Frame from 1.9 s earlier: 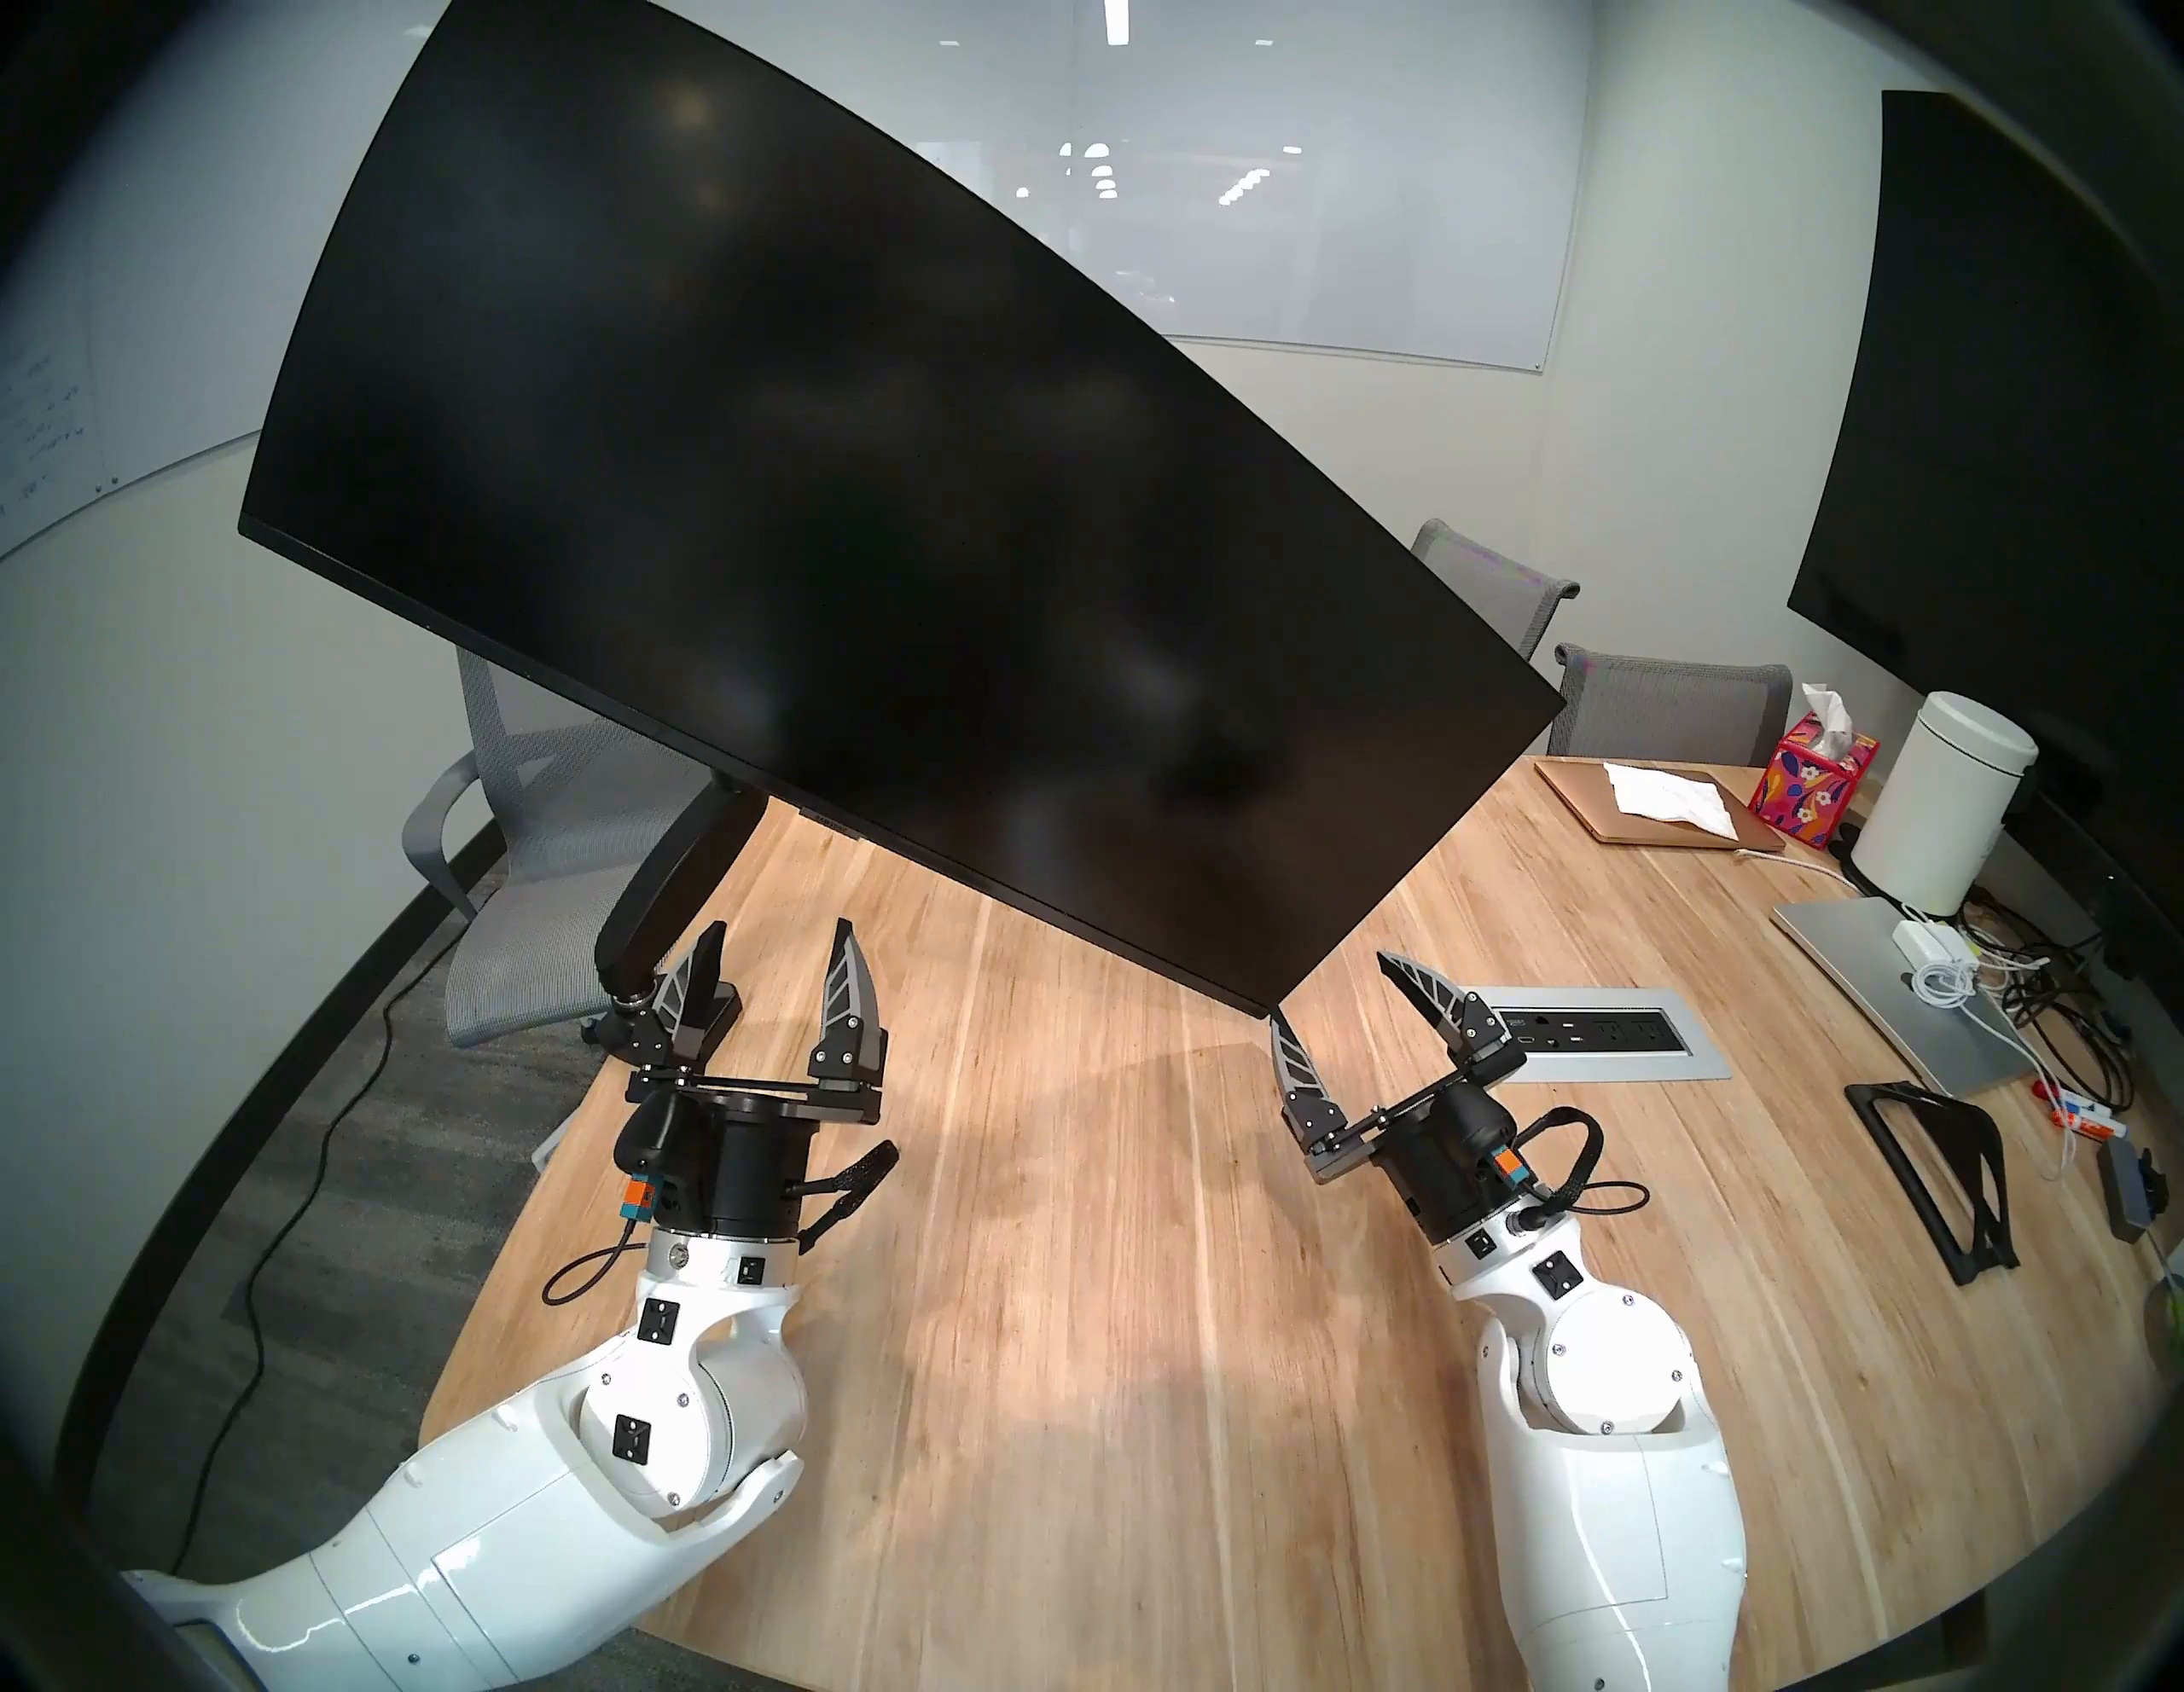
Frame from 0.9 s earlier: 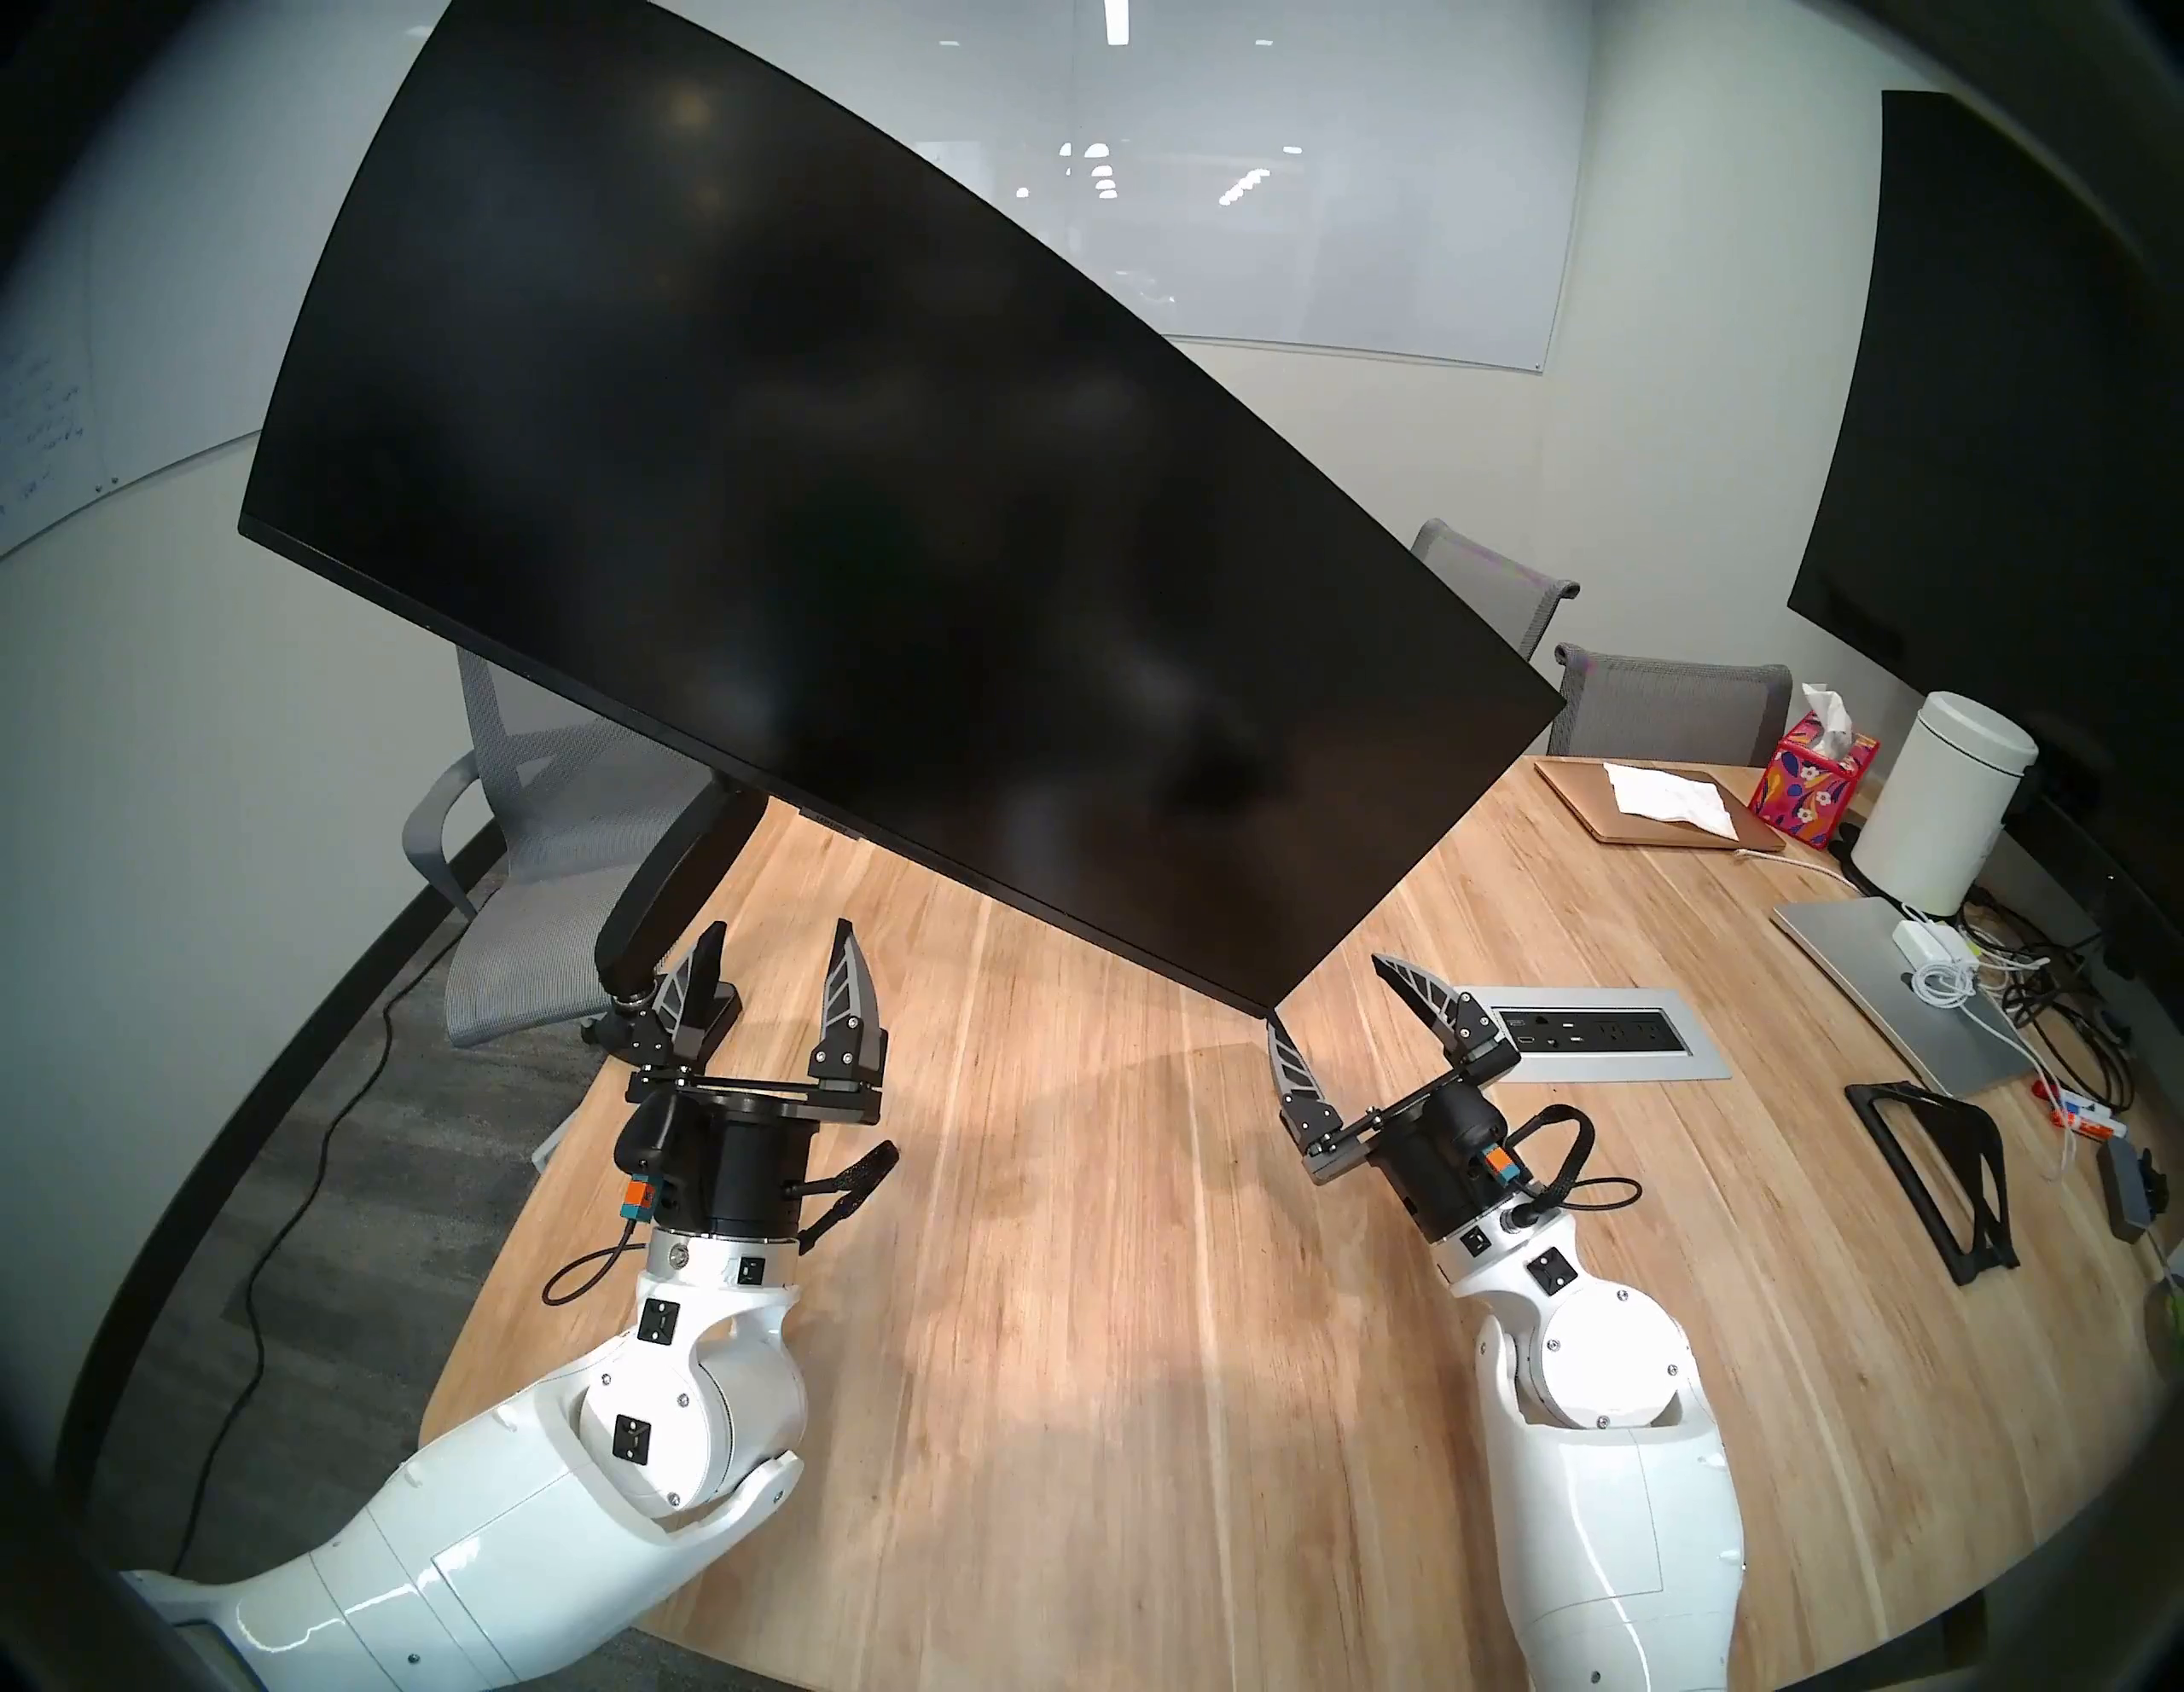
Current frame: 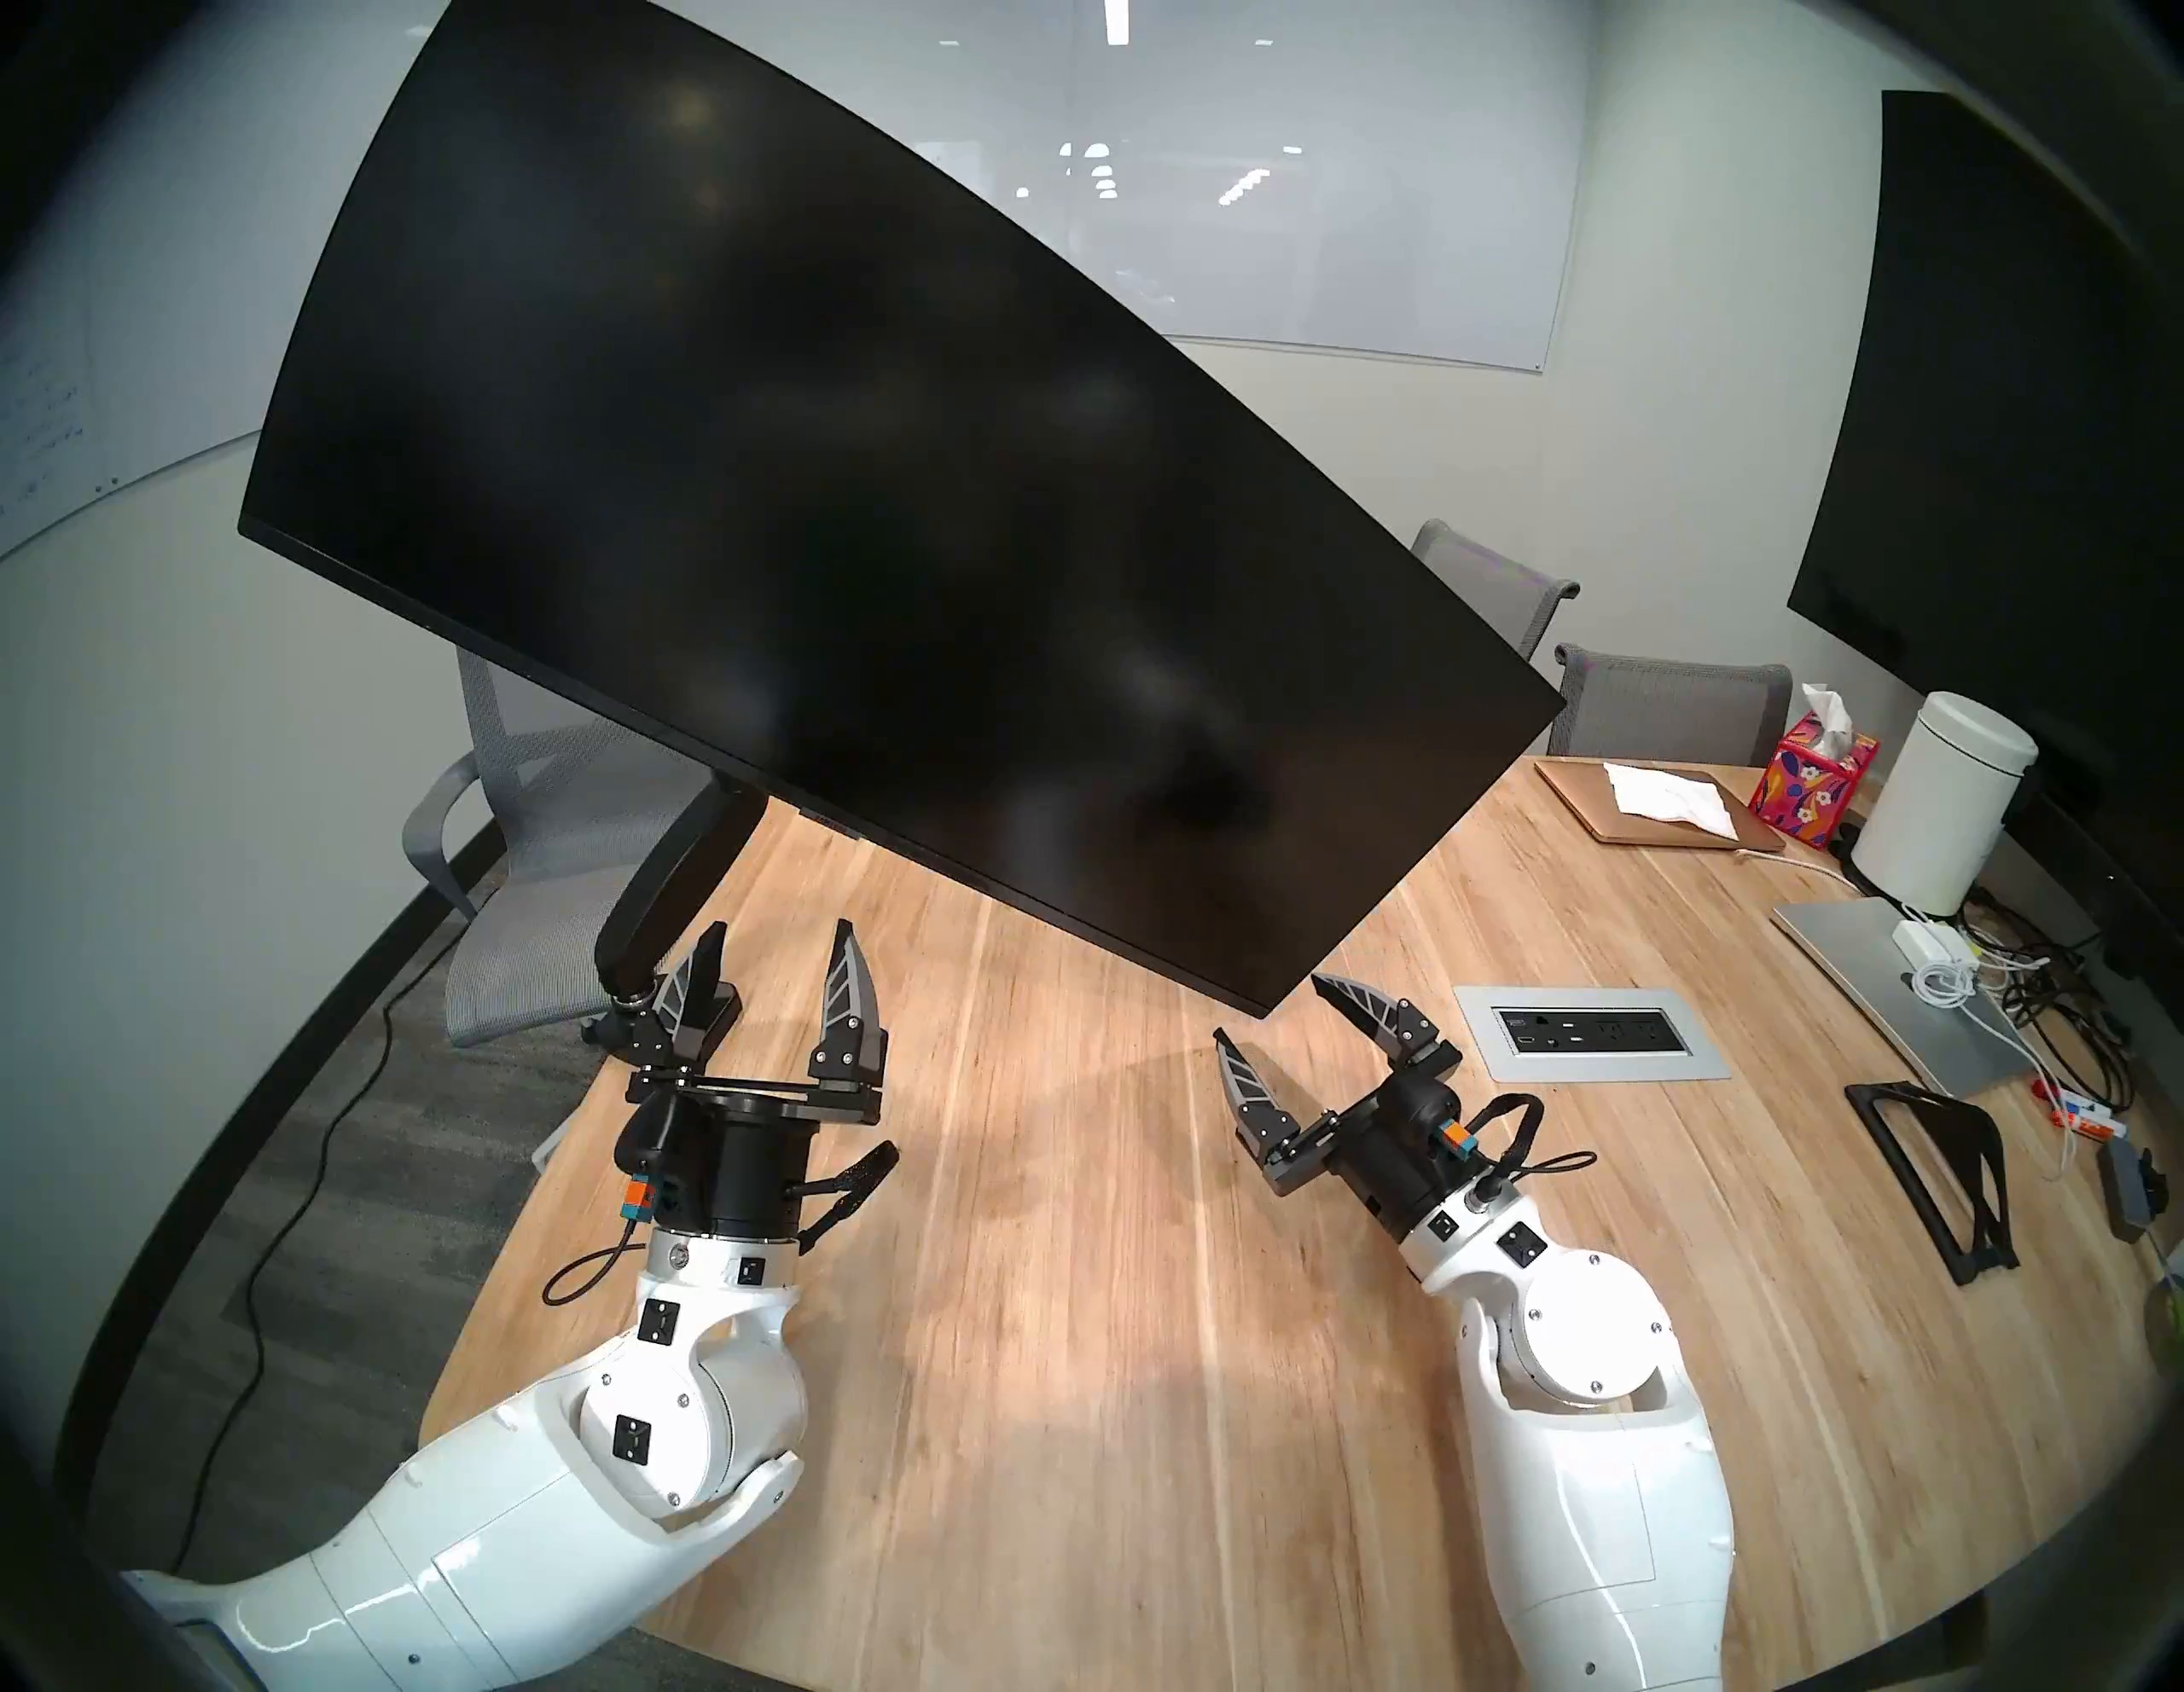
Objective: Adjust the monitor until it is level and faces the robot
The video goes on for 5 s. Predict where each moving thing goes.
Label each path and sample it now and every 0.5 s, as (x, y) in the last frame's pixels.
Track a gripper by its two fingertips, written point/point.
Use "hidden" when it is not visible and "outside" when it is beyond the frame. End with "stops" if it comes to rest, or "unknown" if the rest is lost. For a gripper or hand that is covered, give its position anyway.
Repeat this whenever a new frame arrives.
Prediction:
robot's right gripper: (1306, 978)/(1217, 1034) (1273, 990)/(1187, 1045) (1235, 1000)/(1154, 1062) (1195, 1032)/(1122, 1100) (1187, 1032)/(1120, 1099) (1164, 1001)/(1100, 1067) (1114, 1010)/(1096, 1031) (1101, 1028)/(1099, 1031) (1109, 1014)/(1106, 1016) (1119, 988)/(1116, 990) (1133, 967)/(1131, 967)

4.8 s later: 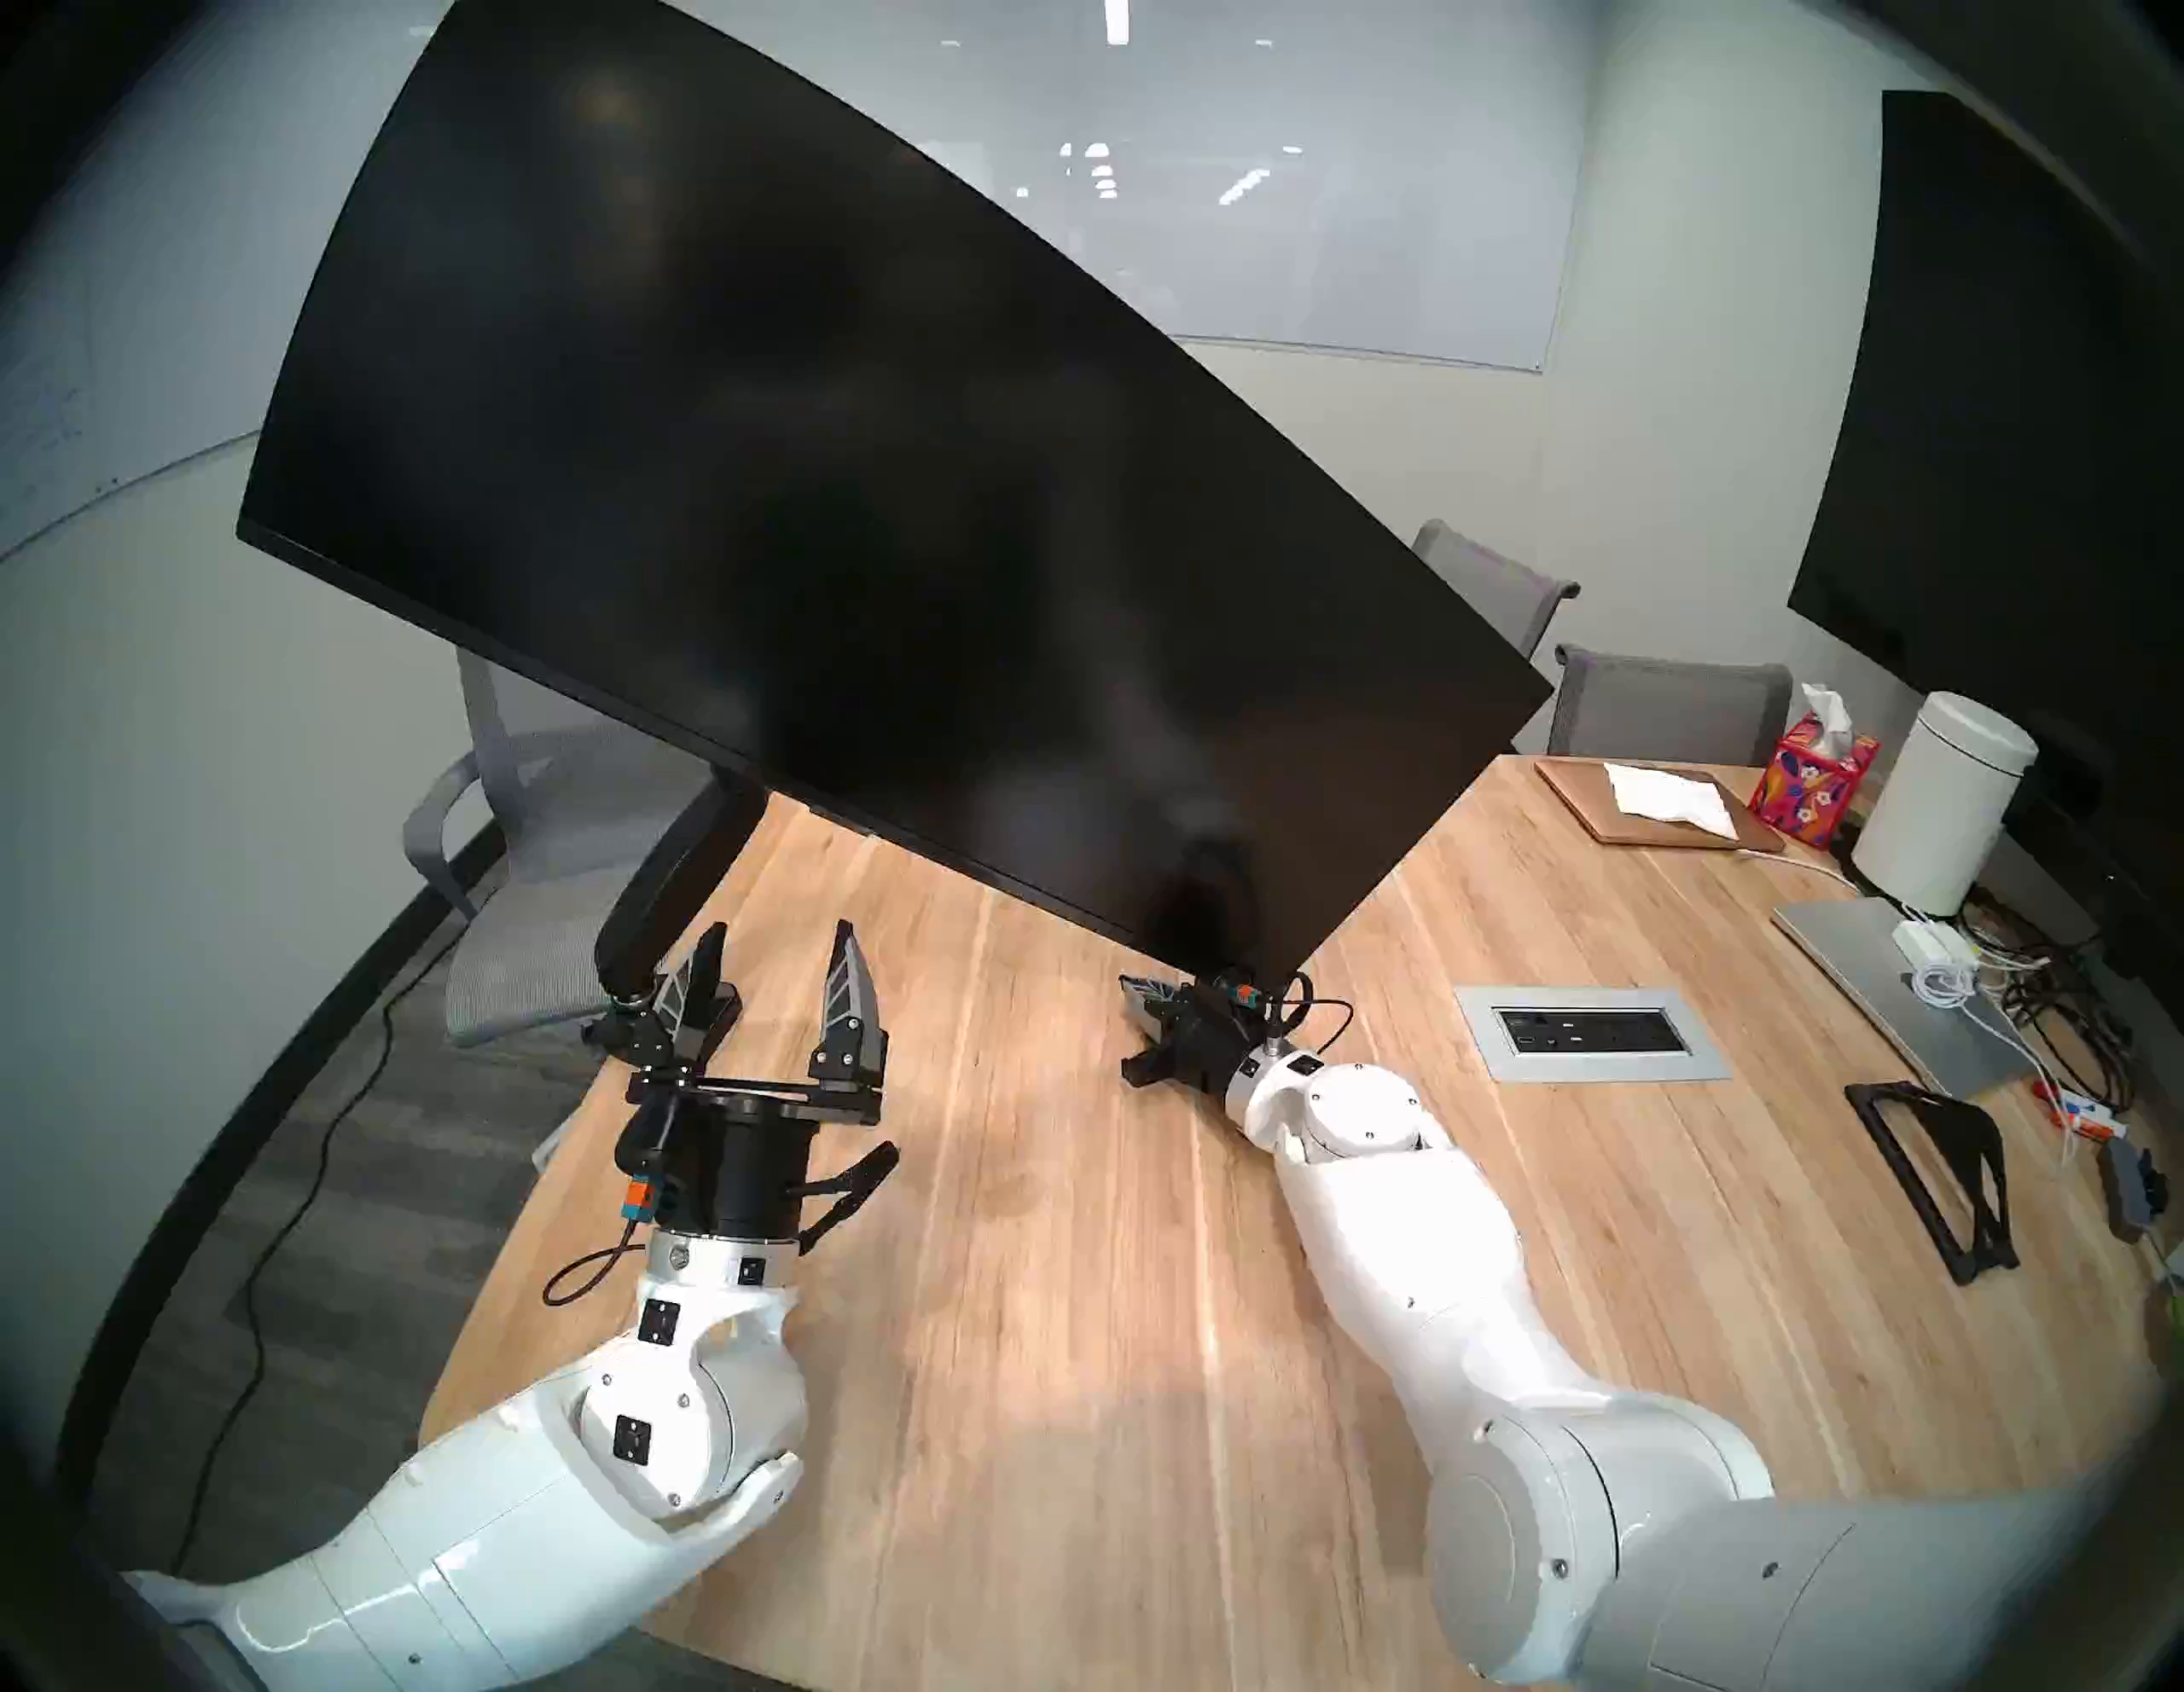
robot's right gripper: (1123, 978)/(1121, 979) (1142, 958)/(1139, 959) (1156, 952)/(1153, 953) (1175, 939)/(1172, 940) (1185, 934)/(1182, 935) (1206, 921)/(1203, 922) (1213, 915)/(1210, 916) (1219, 907)/(1217, 908) (1234, 891)/(1231, 892) (1244, 878)/(1241, 879) (1241, 868)/(1238, 869)

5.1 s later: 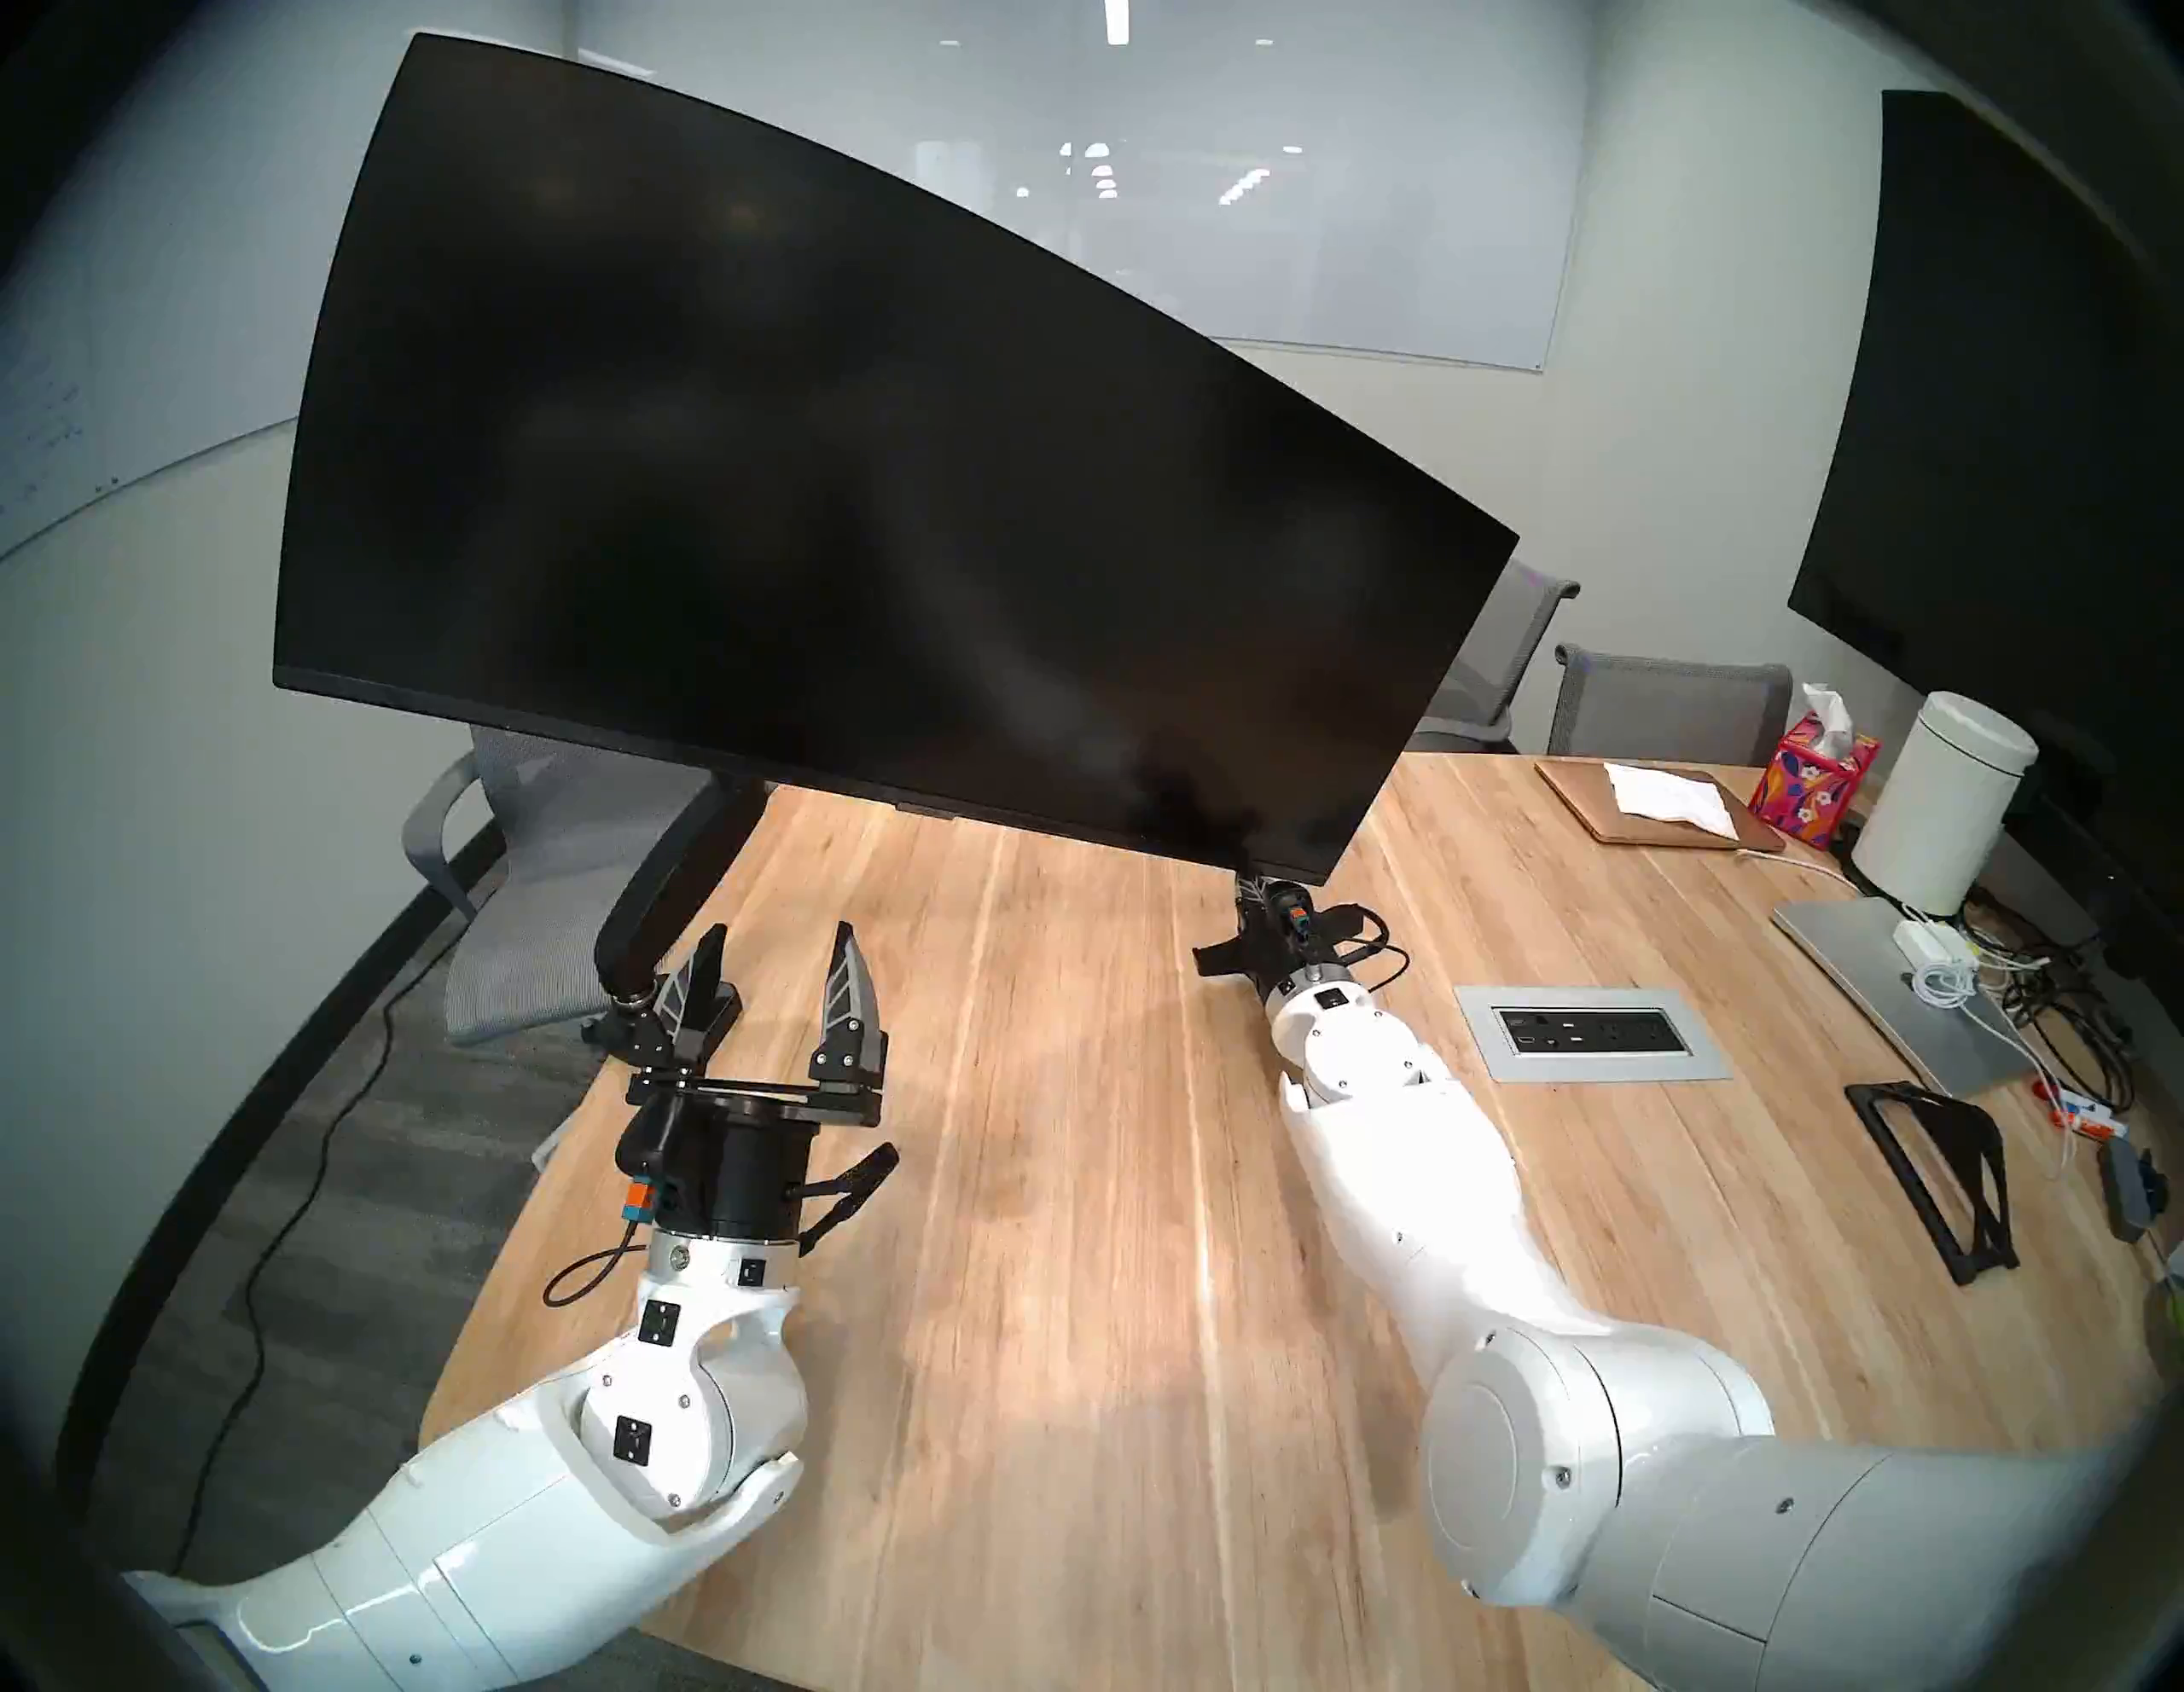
black widescreen monitor: (857, 478) (859, 480) (863, 485) (870, 495) (874, 502) (877, 508) (880, 515) stops
robot's right gripper: (1240, 867)/(1237, 868) (1240, 861)/(1237, 862) (1258, 844)/(1256, 845) (1276, 826)/(1273, 826) (1285, 814)/(1282, 815) (1295, 806)/(1292, 807) (1306, 795)/(1302, 796) (1315, 782)/(1312, 783) (1320, 775)/(1317, 775) (1326, 766)/(1323, 767) (1330, 757)/(1326, 758)

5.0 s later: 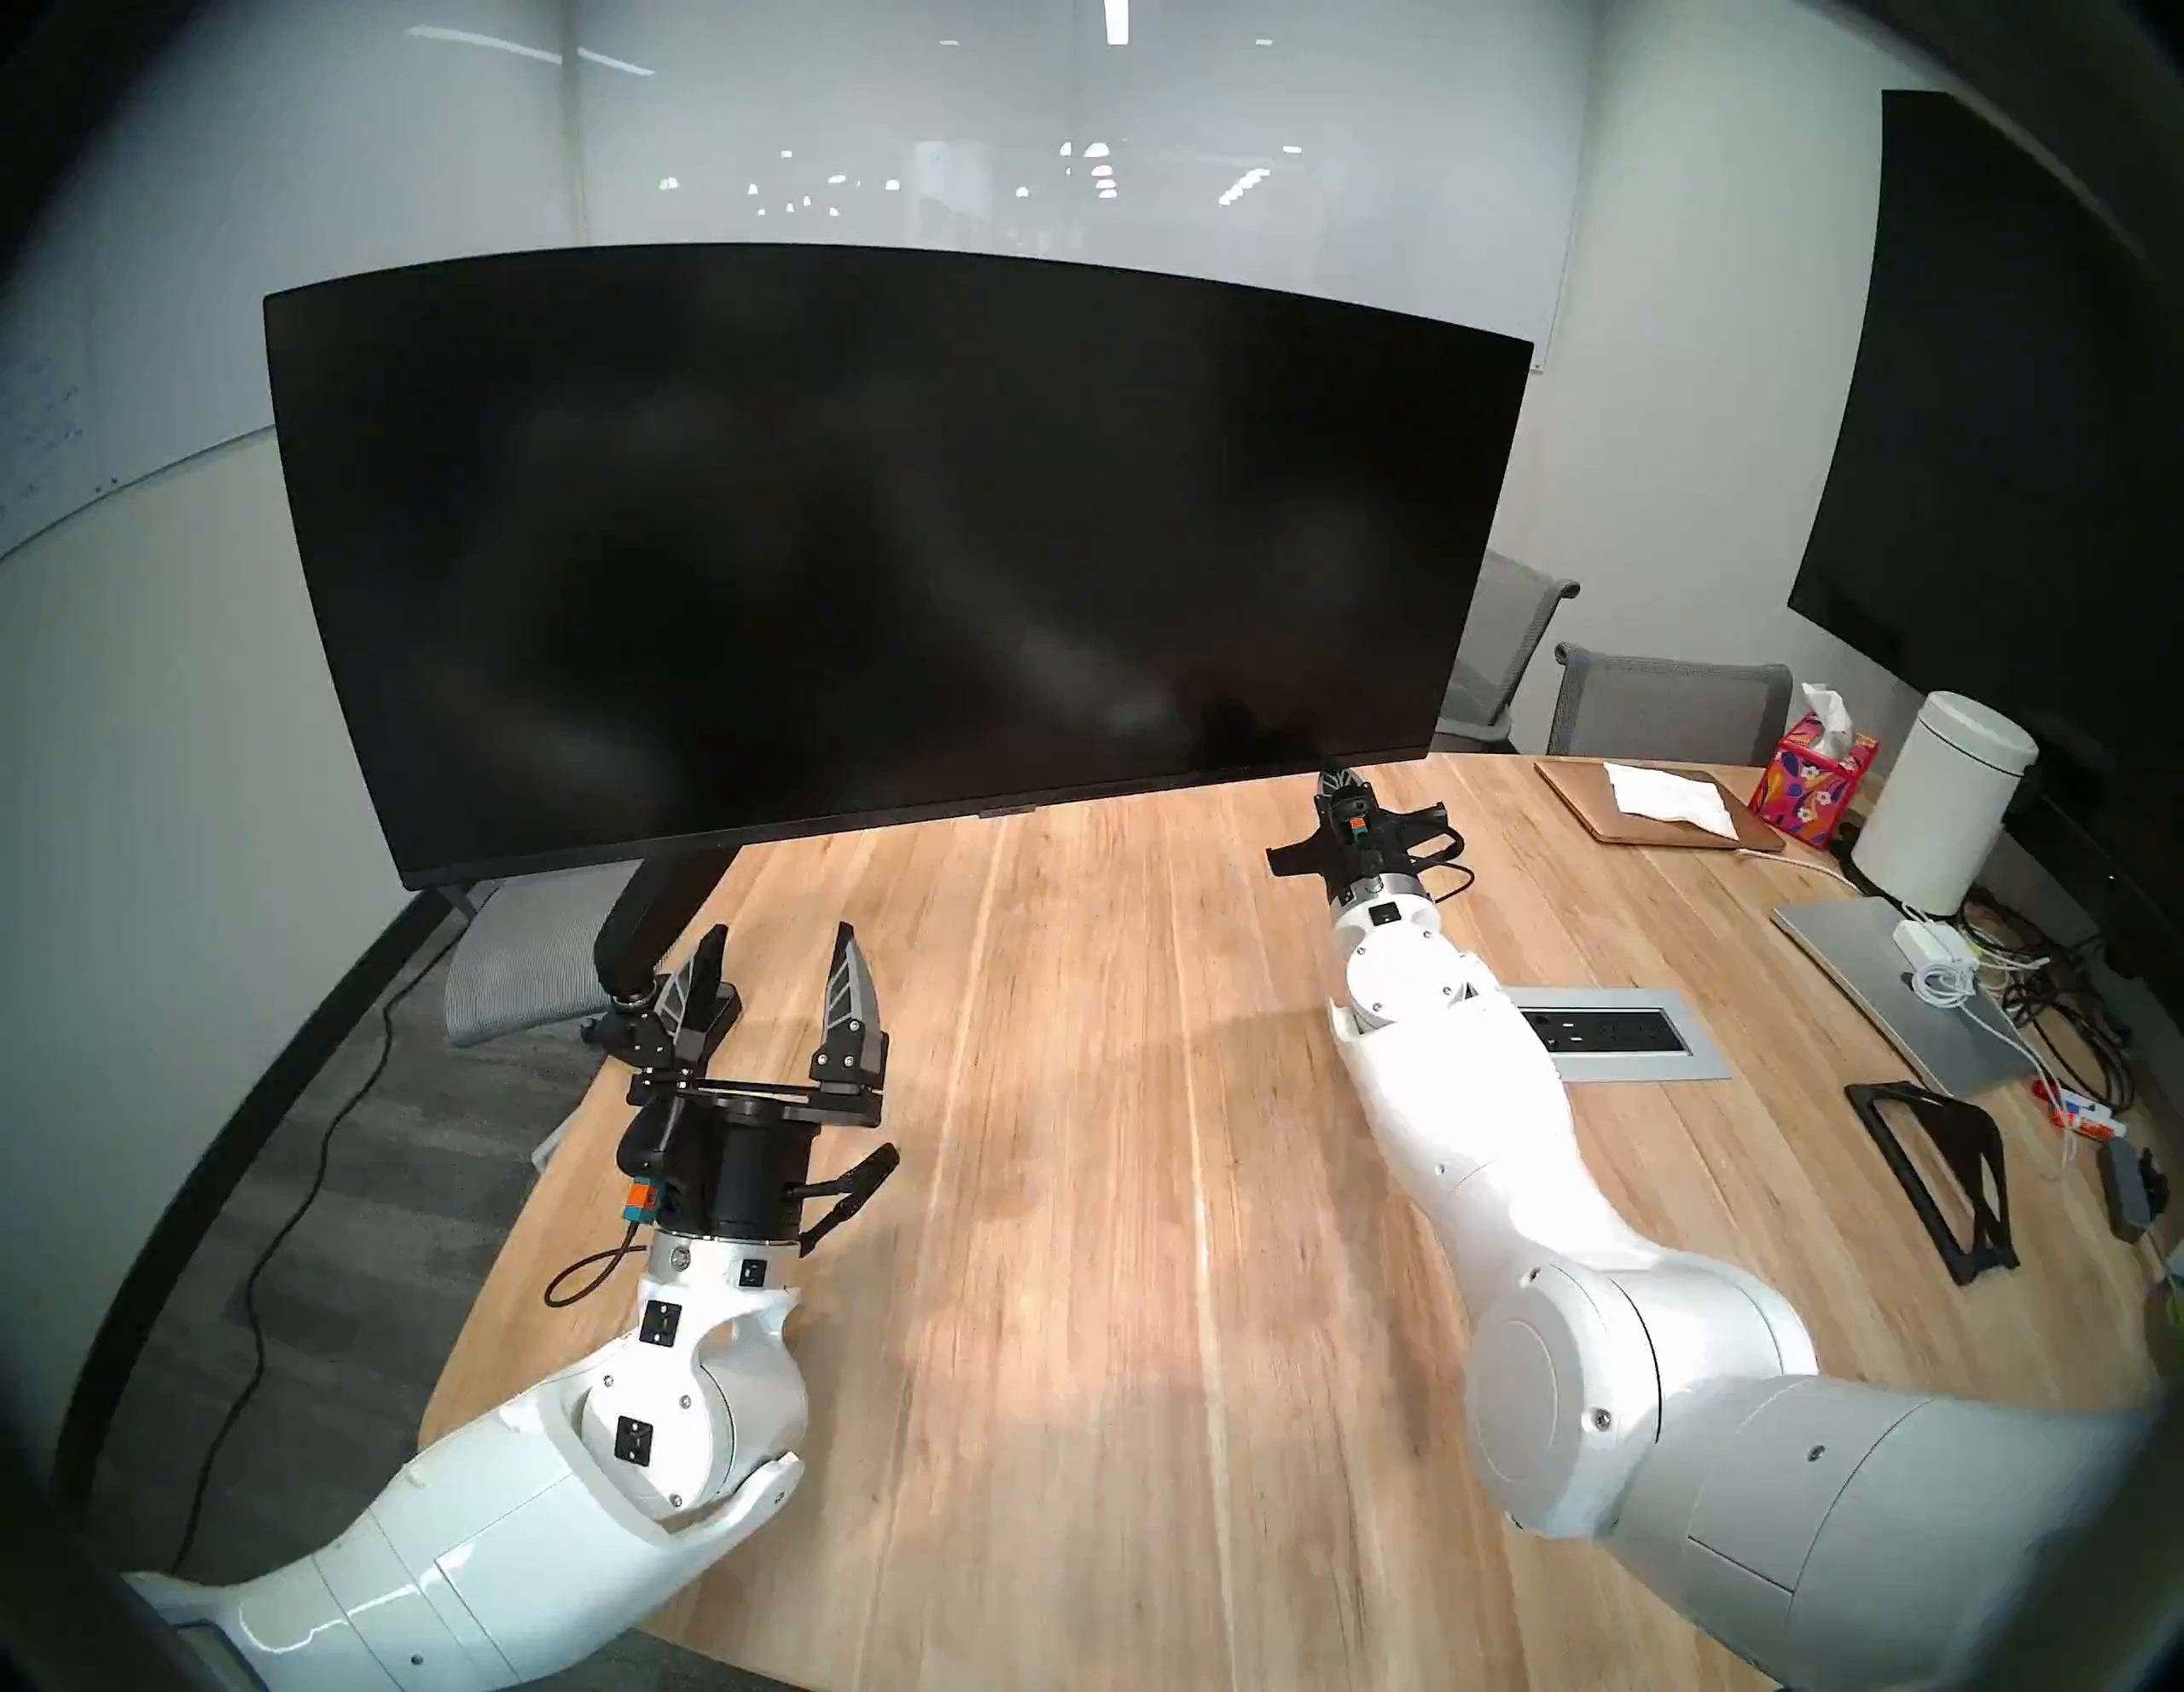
black widescreen monitor: (884, 532) (884, 533) (884, 538) (886, 546) (887, 549) (891, 549) (900, 551) (915, 555) (929, 560) stops
robot's right gripper: (1330, 757)/(1326, 758) (1333, 751)/(1330, 752) (1339, 738)/(1336, 738) (1344, 725)/(1341, 726) (1335, 733)/(1332, 733) (1324, 742)/(1321, 743) (1325, 759)/(1321, 760) (1328, 782)/(1325, 783) (1315, 819)/(1312, 820) (1317, 841)/(1314, 842) (1308, 842)/(1304, 843)

